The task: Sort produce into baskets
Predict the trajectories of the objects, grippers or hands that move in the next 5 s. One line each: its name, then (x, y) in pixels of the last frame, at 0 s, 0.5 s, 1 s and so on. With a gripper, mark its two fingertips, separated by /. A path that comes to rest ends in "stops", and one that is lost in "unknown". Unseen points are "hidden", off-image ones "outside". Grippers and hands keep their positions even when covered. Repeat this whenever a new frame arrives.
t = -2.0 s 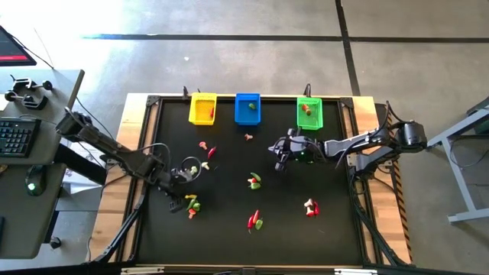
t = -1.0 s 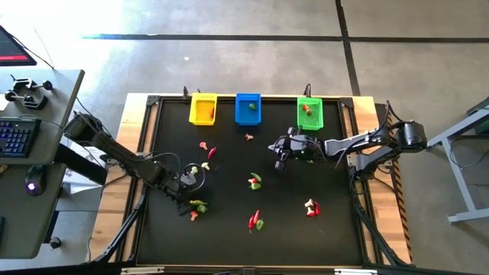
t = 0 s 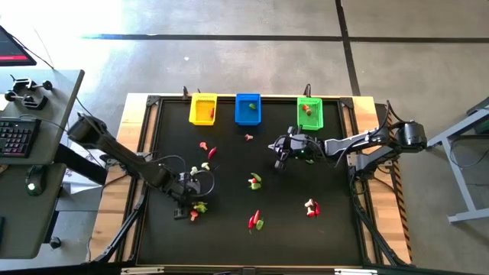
green chili pepper: (199, 205) (202, 202) (214, 171) (207, 122) hidden hidden hidden hidden hidden (209, 110) (209, 110)
left gripper: (196, 207)/(197, 202) (198, 205)/(199, 200) (210, 174)/(210, 169) (206, 126)/(203, 122) (203, 108)/(199, 104) (206, 109)/(202, 105) (208, 111)/(204, 106) (211, 114)/(206, 107) (213, 120)/(210, 112) (214, 129)/(212, 121) (215, 131)/(213, 124)
right gripper: (268, 147)/(268, 145) (269, 146)/(269, 144) (269, 144)/(270, 142) (269, 141)/(270, 138) (271, 135)/(272, 132) (273, 128)/(274, 125) (275, 120)/(276, 118) (274, 121)/(275, 119) (269, 132)/(269, 129) (263, 149)/(264, 145) (260, 166)/(259, 159)

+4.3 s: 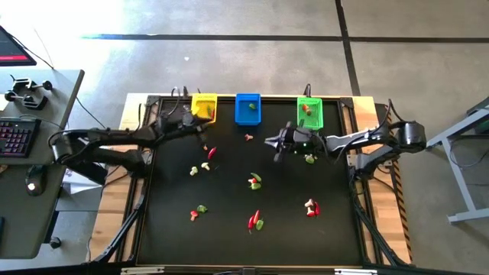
green bell pepper: (255, 186) (255, 186) (255, 186) (255, 186) (255, 186) (254, 187) (252, 161) (251, 127) (251, 104) hidden hidden
left gripper: (213, 128)/(212, 119) (214, 130)/(213, 123) (215, 133)/(214, 126) stops
right gripper: (264, 143)/(265, 139) (261, 159)/(261, 153) (258, 176)/(257, 168) (254, 192)/(253, 182) (253, 190)/(252, 182) (253, 190)/(251, 183) (252, 164)/(251, 158) (252, 130)/(251, 124) (252, 107)/(251, 101) (252, 110)/(251, 104) (251, 112)/(251, 106)

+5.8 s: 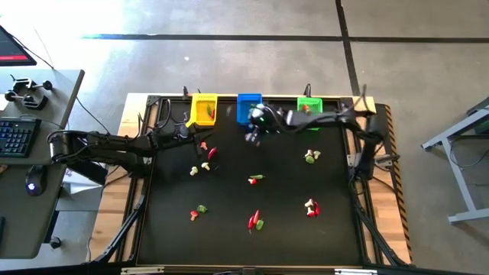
green chili pepper: (257, 176) (257, 176) (257, 176) (257, 176) (254, 172) (244, 165) (238, 157) (237, 157) (237, 157) (230, 141) (213, 118)
left gripper: (215, 133)/(214, 129) (215, 133)/(214, 129) (215, 133)/(214, 129) (215, 133)/(214, 129) (215, 137)/(215, 133) (218, 155)/(219, 149) (227, 161)/(230, 153) (231, 162)/(234, 155) (233, 160)/(234, 157) (227, 143)/(227, 140) (211, 121)/(209, 118)
right gripper: (246, 128)/(247, 120) (260, 157)/(261, 150) (259, 180)/(258, 172) (258, 180)/(257, 173) (257, 174)/(257, 170) (249, 167)/(249, 163) (241, 160)/(241, 156) (241, 160)/(241, 156) (241, 160)/(241, 155) (241, 158)/(243, 149) (241, 157)/(243, 148)

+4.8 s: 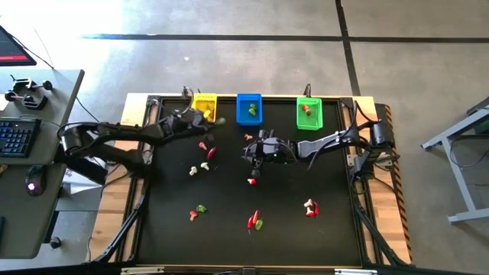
green chili pepper: (219, 122) (203, 111) stops
left gripper: (216, 125)/(215, 122) (202, 115)/(200, 112) (205, 117)/(199, 112) (207, 122)/(203, 117) (213, 131)/(210, 126) (217, 131)/(214, 127) stops
right gripper: (241, 157)/(243, 148) (241, 157)/(243, 147) (241, 156)/(243, 147) (245, 159)/(246, 151) (253, 167)/(254, 159) (287, 191)/(285, 184) (309, 205)/(305, 199) (307, 196)/(303, 191) (298, 173)/(296, 168) (289, 150)/(288, 146) (297, 121)/(296, 117)

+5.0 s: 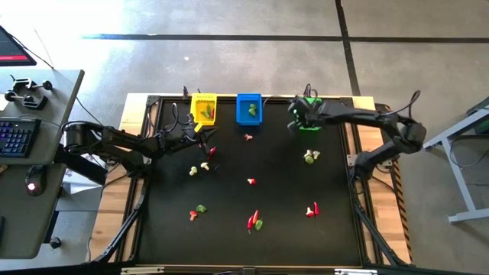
right gripper: (297, 121)/(296, 117) (309, 111)/(309, 106) (310, 112)/(309, 107) (298, 119)/(297, 114) (286, 127)/(286, 122) (274, 134)/(275, 129) (264, 136)/(264, 134) (260, 153)/(261, 150) (260, 164)/(264, 157) (257, 169)/(260, 161) (255, 173)/(256, 166)

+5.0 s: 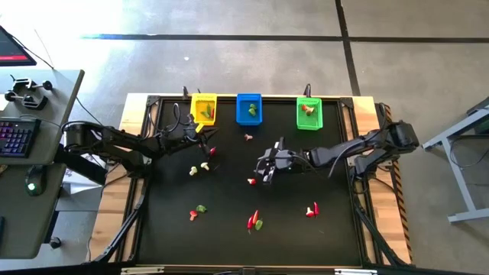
red-capped mushroom: (252, 181) (252, 181) (252, 181) (250, 177) hidden hidden hidden hidden hidden (308, 121) (308, 121)
right gripper: (255, 173)/(256, 166) (253, 179)/(254, 171) (251, 185)/(251, 176) (257, 171)/(257, 166) (292, 131)/(292, 126) (306, 121)/(305, 116) (295, 130)/(294, 123) (283, 138)/(283, 131) (273, 171)/(270, 165) (263, 204)/(257, 199) (259, 218)/(252, 214)

